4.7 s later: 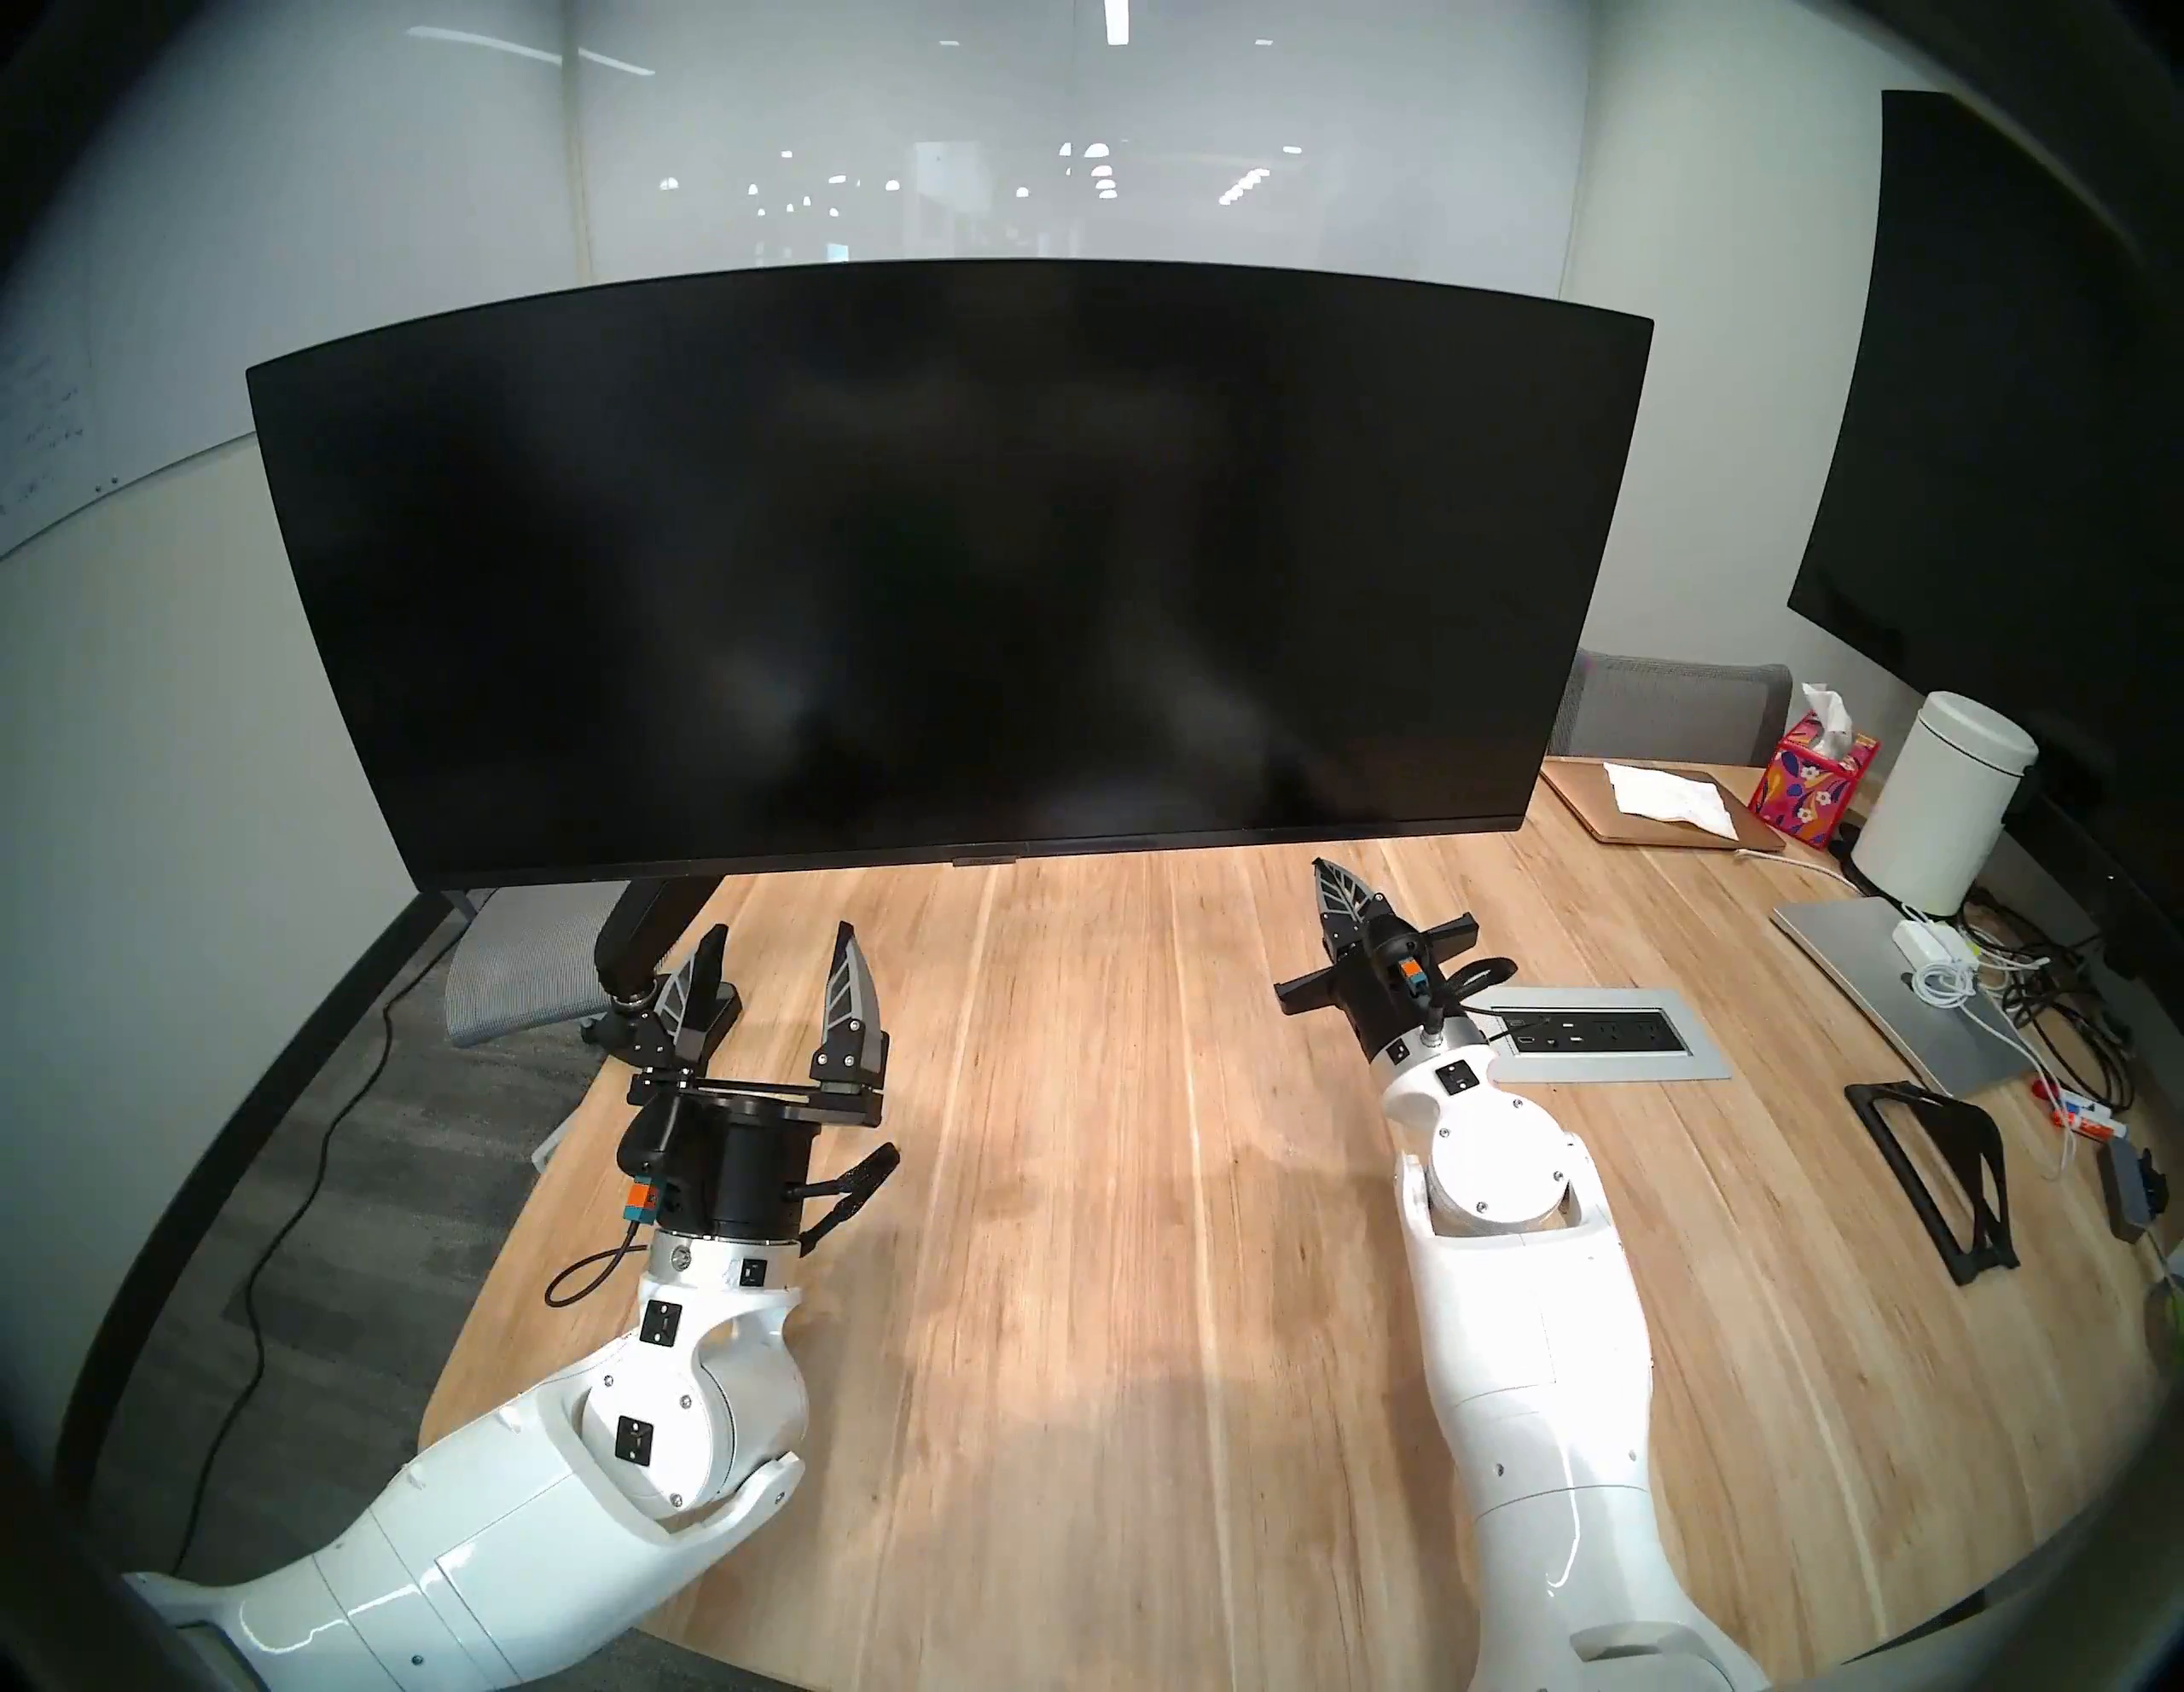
robot's right gripper: (1321, 863)/(1317, 865) (1305, 835)/(1302, 836) (1295, 906)/(1292, 907) (1321, 900)/(1317, 902) (1336, 902)/(1332, 904) (1312, 915)/(1308, 917) (1320, 895)/(1316, 898) stops

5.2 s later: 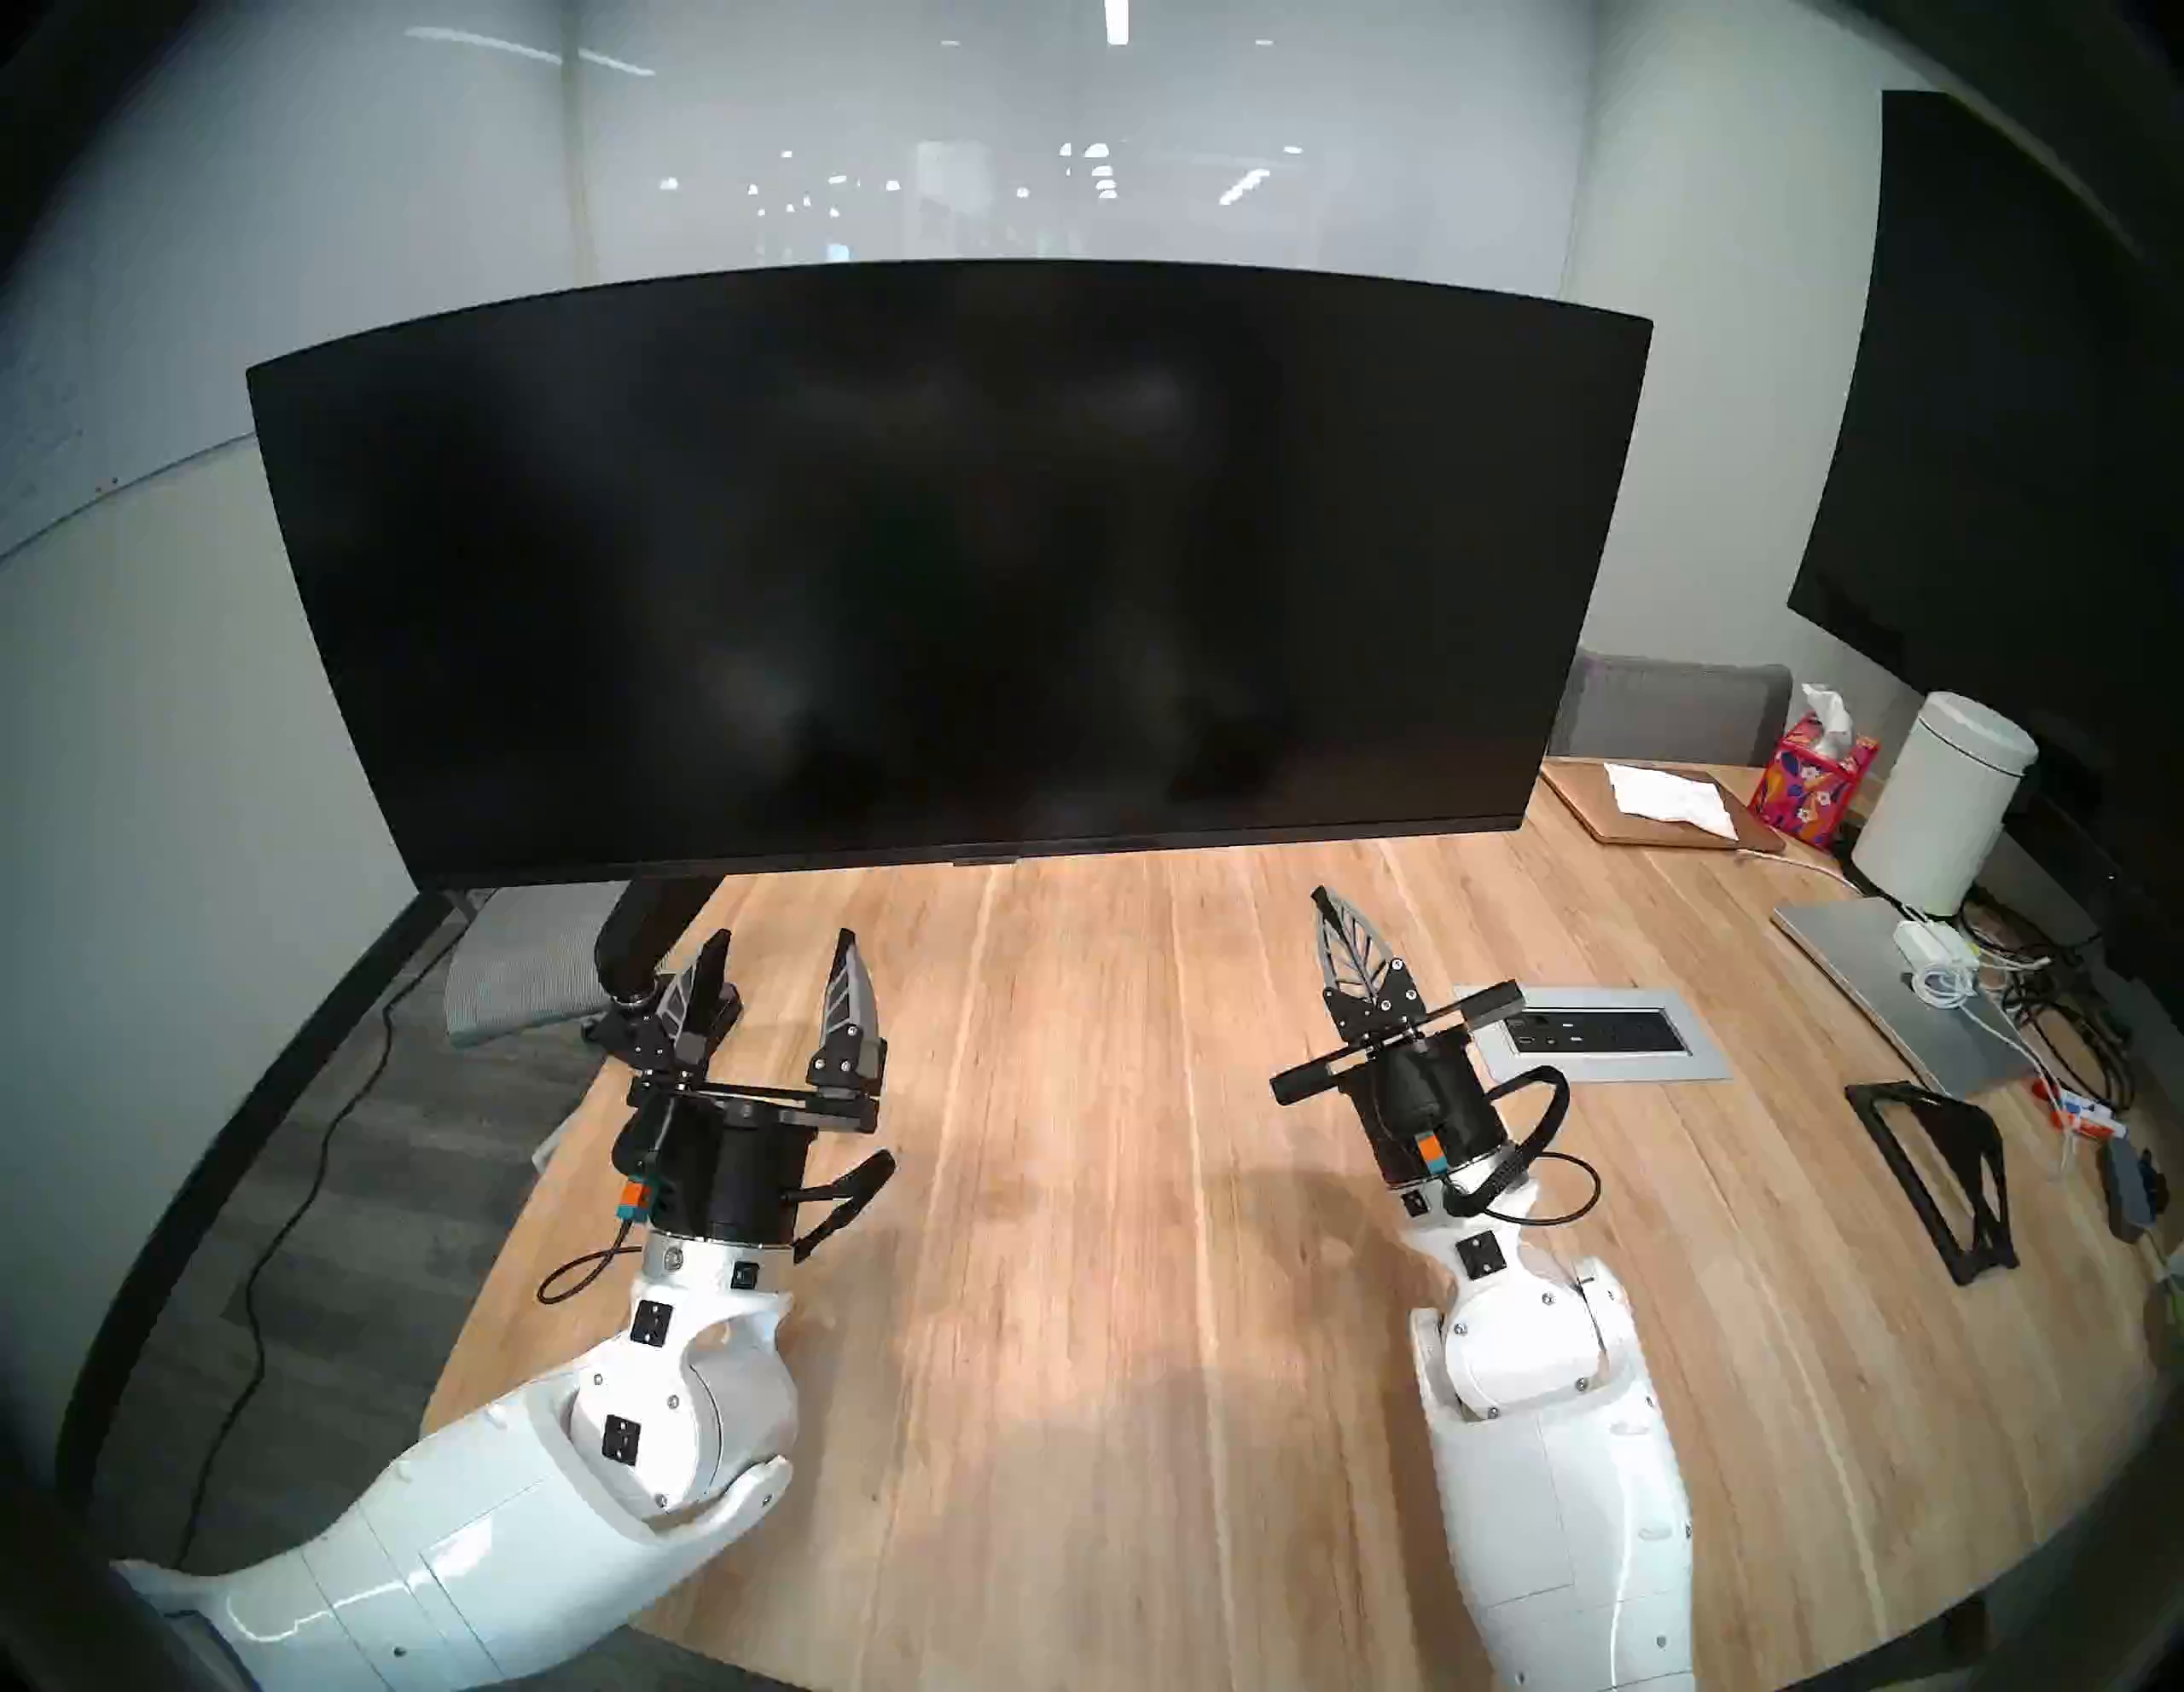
robot's left gripper: (728, 928)/(843, 929) (729, 932)/(844, 929) (729, 938)/(846, 934) (735, 938)/(851, 932) (748, 935)/(861, 934) (797, 935)/(800, 935) (791, 937)/(795, 937) (786, 938)/(790, 938) (783, 935)/(787, 935) (728, 941)/(846, 925) (729, 940)/(846, 925)

